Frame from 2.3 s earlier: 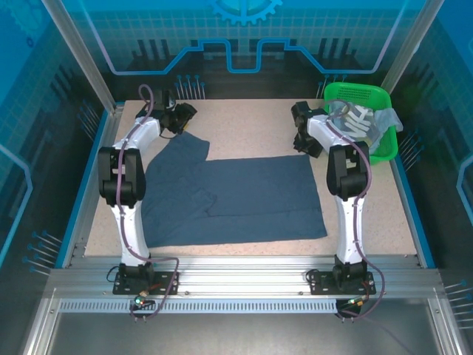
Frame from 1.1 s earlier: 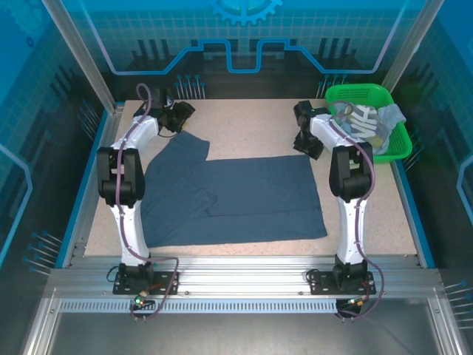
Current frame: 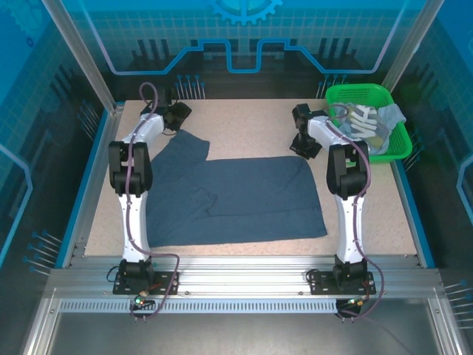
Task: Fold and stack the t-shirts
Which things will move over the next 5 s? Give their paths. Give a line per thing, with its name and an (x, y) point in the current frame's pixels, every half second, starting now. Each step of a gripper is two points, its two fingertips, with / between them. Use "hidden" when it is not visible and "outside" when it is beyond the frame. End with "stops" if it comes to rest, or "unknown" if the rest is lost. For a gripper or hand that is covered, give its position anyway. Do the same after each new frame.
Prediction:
dark blue t-shirt: (223, 197) (223, 197) (223, 197) (223, 198) (224, 199) (225, 200) (226, 203) (227, 211) (227, 214) stops
robot's left gripper: (180, 122)/(187, 113) (174, 134)/(180, 125) (178, 136)/(182, 129) (180, 134)/(180, 133) (175, 124)/(175, 124) (170, 142)/(170, 141) (154, 174)/(154, 174) (141, 209)/(141, 208) (137, 220)/(137, 219) (141, 234)/(141, 234) (140, 236)/(141, 236)
robot's right gripper: (304, 158)/(304, 158) (303, 158)/(303, 158) (302, 158)/(302, 158) (302, 158)/(302, 158) (302, 156)/(302, 156) (304, 154)/(304, 154) (311, 165)/(311, 165) (315, 190)/(315, 190) (319, 188)/(319, 188) (320, 200)/(320, 200) (320, 203)/(326, 205)

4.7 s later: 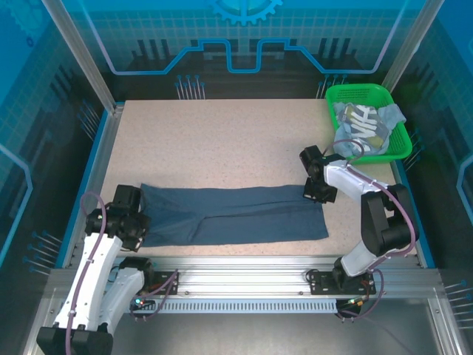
dark blue t-shirt: (228, 215) (229, 216) (229, 216) (229, 216) (229, 216) (229, 216) (228, 215) (231, 204) (236, 187) stops
robot's left gripper: (141, 234)/(141, 234) (141, 240)/(141, 239) (143, 241)/(143, 240) (145, 239)/(146, 239) (152, 238)/(152, 238) (158, 244)/(164, 232) (163, 208)/(166, 202) (173, 189)/(176, 184) (173, 162)/(177, 155) (163, 201)/(170, 192) (162, 197)/(170, 190)
robot's right gripper: (320, 200)/(320, 200) (320, 203)/(328, 205) (318, 199)/(324, 201) (314, 196)/(319, 197) (312, 195)/(317, 196) (306, 194)/(311, 195) (282, 200)/(287, 201) (285, 183)/(289, 185) (290, 168)/(295, 170) (265, 176)/(273, 178) (257, 180)/(264, 182)

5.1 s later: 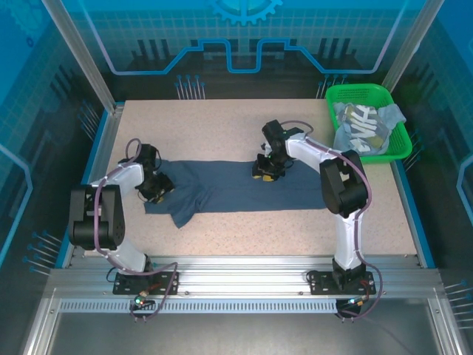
robot's left gripper: (162, 198)/(170, 192) (164, 196)/(167, 193) (164, 193)/(166, 192) (165, 193)/(169, 190) (165, 198)/(168, 196) (166, 195)/(168, 194) (168, 193)/(168, 192) (165, 175)/(165, 175) (164, 170)/(164, 170) (161, 173)/(164, 172) (155, 166)/(162, 162)
robot's right gripper: (255, 178)/(263, 180) (254, 180)/(262, 182) (254, 181)/(262, 183) (254, 180)/(262, 182) (254, 180)/(262, 182) (254, 180)/(262, 182) (254, 181)/(261, 183) (254, 181)/(261, 183) (254, 181)/(262, 183) (256, 184)/(264, 186) (270, 170)/(277, 172)

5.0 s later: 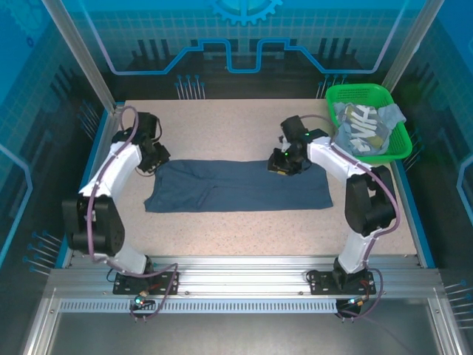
dark blue t-shirt: (239, 186) (239, 186) (239, 186) (240, 185) (247, 181) (254, 177) (254, 178) (254, 177) (251, 172) (249, 169) (247, 171)
robot's left gripper: (156, 166)/(162, 162) (168, 174)/(168, 173) (170, 169)/(177, 164) (194, 194)/(198, 190) (220, 146)/(223, 141) (238, 132)/(242, 124) (235, 155)/(238, 150) (233, 157)/(235, 153) (237, 153)/(240, 149) (222, 146)/(228, 138) (227, 201)/(234, 196)
robot's right gripper: (271, 170)/(278, 172) (283, 171)/(289, 173) (292, 170)/(298, 172) (295, 179)/(301, 180) (302, 200)/(307, 203) (271, 210)/(277, 212) (269, 173)/(273, 175) (264, 176)/(268, 177) (265, 178)/(269, 180) (255, 174)/(259, 178) (273, 188)/(280, 192)

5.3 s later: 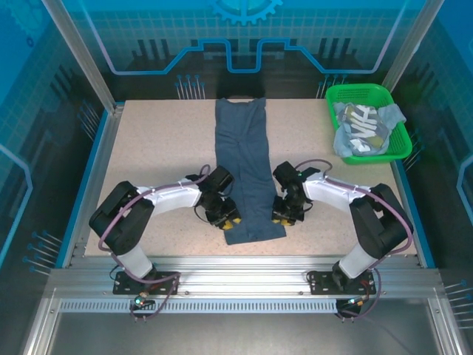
dark blue t-shirt: (246, 172) (242, 175) (240, 175) (240, 175) (240, 175) (240, 175) (240, 175) (240, 175) (239, 163) (239, 151) (239, 148)
robot's left gripper: (231, 227)/(237, 223) (219, 235)/(226, 231) (206, 249)/(217, 243) (214, 248)/(216, 247) (217, 247)/(217, 246) (217, 245)/(217, 244) (216, 245)/(217, 245) (214, 246)/(214, 246) (214, 209)/(214, 209) (215, 168)/(215, 167) (219, 147)/(219, 147)
robot's right gripper: (276, 221)/(282, 223) (273, 223)/(279, 225) (270, 238)/(281, 241) (268, 242)/(277, 244) (263, 243)/(271, 245) (265, 245)/(273, 247) (266, 244)/(272, 246) (266, 246)/(266, 246) (261, 212)/(261, 212) (260, 171)/(260, 171) (259, 154)/(259, 154)

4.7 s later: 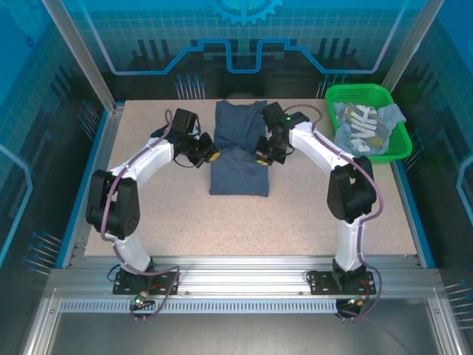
dark blue t-shirt: (239, 149) (239, 146) (239, 146) (239, 146) (241, 155) (242, 164) (241, 173) (239, 182) (238, 178) (236, 167) (235, 167)
robot's left gripper: (217, 155)/(217, 155) (219, 147)/(223, 142) (204, 180)/(210, 171) (209, 195)/(213, 188) (215, 183)/(215, 183) (216, 195)/(216, 195) (213, 231)/(213, 230) (213, 195)/(213, 195) (209, 164)/(209, 163) (210, 139)/(210, 138) (209, 141)/(211, 134)
robot's right gripper: (260, 163)/(260, 163) (256, 151)/(259, 153) (264, 165)/(276, 170) (260, 185)/(270, 192) (263, 186)/(263, 186) (269, 201)/(269, 201) (274, 231)/(274, 231) (268, 188)/(268, 188) (261, 160)/(261, 160) (253, 137)/(258, 143) (256, 143)/(260, 146)

